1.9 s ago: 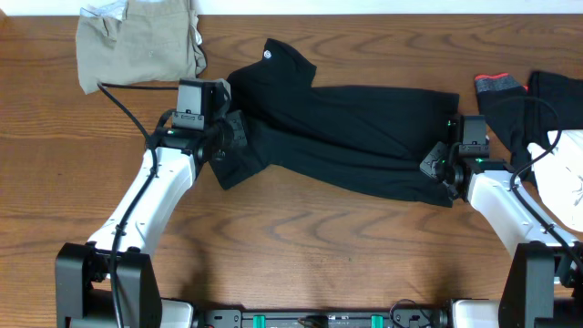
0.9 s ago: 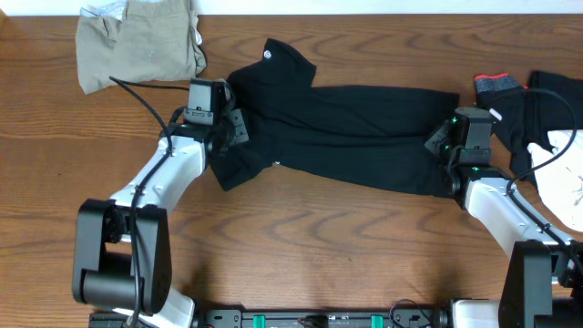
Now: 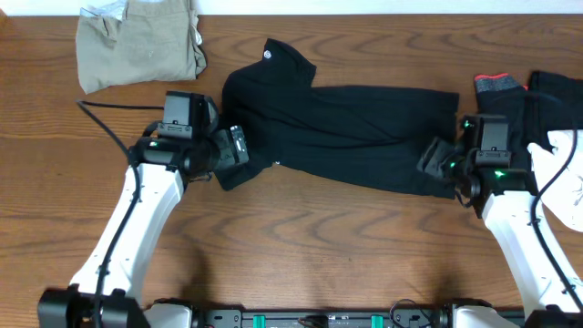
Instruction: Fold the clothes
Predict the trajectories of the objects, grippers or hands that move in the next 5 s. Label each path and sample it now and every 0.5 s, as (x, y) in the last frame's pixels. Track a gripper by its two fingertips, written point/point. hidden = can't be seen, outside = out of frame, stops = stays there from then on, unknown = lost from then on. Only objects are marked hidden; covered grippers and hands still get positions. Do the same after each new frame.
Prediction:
black t-shirt: (330, 128) (329, 129) (328, 130) (322, 136) (314, 146) stops
robot's left gripper: (208, 159)/(248, 148) (235, 175)/(255, 168) (235, 182)/(255, 175) (202, 195)/(218, 185) (194, 206)/(211, 195) (174, 206)/(199, 192) (219, 181)/(250, 168) (229, 173)/(258, 159) (242, 161)/(246, 159) (227, 163)/(230, 161) (219, 162)/(223, 159)
robot's right gripper: (421, 154)/(443, 166) (412, 175)/(419, 180) (411, 176)/(417, 180) (426, 175)/(435, 182) (432, 172)/(446, 183) (442, 151)/(459, 162) (413, 172)/(437, 182) (412, 172)/(435, 183) (412, 175)/(435, 185) (417, 186)/(434, 194) (434, 180)/(445, 186)

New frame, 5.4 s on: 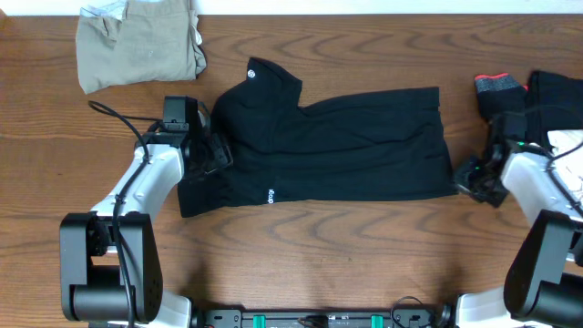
black t-shirt: (312, 147) (312, 147) (314, 147) (317, 148) (322, 150) (329, 152) stops
robot's left gripper: (208, 166)/(232, 156) (204, 148)/(240, 137) (204, 157)/(242, 145) (204, 157)/(242, 145) (204, 156)/(242, 144) (212, 117)/(249, 105) (252, 43)/(287, 26) (265, 46)/(294, 28) (264, 67)/(293, 50) (253, 59)/(287, 50) (240, 58)/(274, 50)
robot's right gripper: (470, 189)/(471, 190) (462, 143)/(462, 143) (421, 178)/(421, 178) (429, 184)/(429, 184) (449, 190)/(450, 191) (448, 138)/(487, 160) (454, 70)/(492, 90) (437, 85)/(471, 103) (443, 101)/(480, 117) (442, 100)/(480, 113) (437, 102)/(473, 115)

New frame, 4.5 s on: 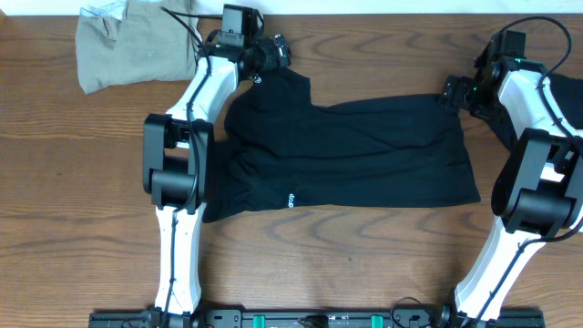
black t-shirt: (330, 152) (330, 152) (330, 152) (330, 152) (331, 152) (330, 152) (330, 152) (330, 154) (330, 157) (331, 162) (332, 166)
robot's left gripper: (253, 59)/(287, 50) (240, 58)/(274, 50) (243, 61)/(276, 54) (246, 66)/(278, 59) (255, 68)/(275, 64) (264, 68)/(267, 67) (263, 68)/(264, 68) (248, 71)/(249, 71) (231, 87)/(232, 87) (229, 101)/(230, 101) (224, 118)/(225, 117)
robot's right gripper: (442, 100)/(480, 113) (437, 102)/(473, 115) (438, 103)/(472, 114) (431, 99)/(461, 108) (435, 101)/(456, 106) (444, 104)/(444, 104) (449, 98)/(449, 98) (457, 108)/(457, 108) (468, 112)/(468, 112) (470, 120)/(470, 120) (466, 138)/(466, 138)

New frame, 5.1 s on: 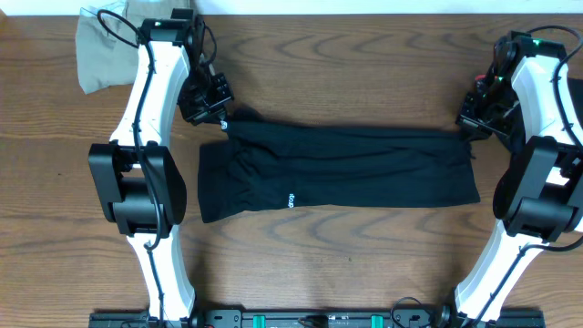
robot's left gripper: (224, 122)/(224, 121) (227, 148)/(230, 146) (217, 154)/(235, 148) (197, 140)/(236, 129) (268, 127)/(292, 125) (285, 145)/(286, 145) (275, 164)/(275, 164) (258, 166)/(259, 166) (242, 150)/(243, 150) (232, 139)/(240, 138) (214, 132)/(257, 125)
robot's right gripper: (466, 140)/(466, 140) (468, 148)/(468, 148) (467, 153)/(489, 162) (460, 142)/(484, 152) (376, 127)/(386, 128) (372, 148)/(372, 148) (382, 166)/(382, 166) (411, 166)/(411, 166) (431, 167)/(431, 167) (449, 155)/(450, 156) (464, 139)/(509, 156)

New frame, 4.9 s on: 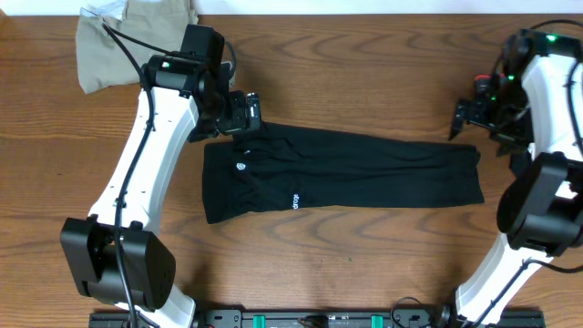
black t-shirt: (332, 171) (332, 171) (332, 171) (332, 171) (335, 171) (332, 171) (320, 170) (314, 170) stops
robot's right gripper: (455, 139)/(500, 155) (457, 156)/(497, 172) (449, 161)/(485, 178) (449, 172)/(467, 182) (464, 176)/(464, 176) (462, 164)/(462, 164) (418, 162)/(419, 162) (381, 164)/(405, 166) (374, 160)/(400, 163) (421, 141)/(441, 145) (393, 172)/(409, 176)

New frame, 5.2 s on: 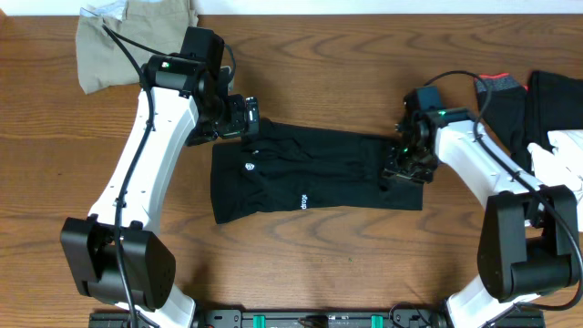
robot's right gripper: (380, 175)/(395, 179) (364, 181)/(373, 184) (371, 138)/(389, 143) (359, 157)/(359, 157) (369, 143)/(369, 143) (380, 134)/(383, 134) (374, 155)/(374, 155) (393, 123)/(427, 134) (398, 162)/(436, 174) (386, 171)/(418, 180) (394, 178)/(400, 180)

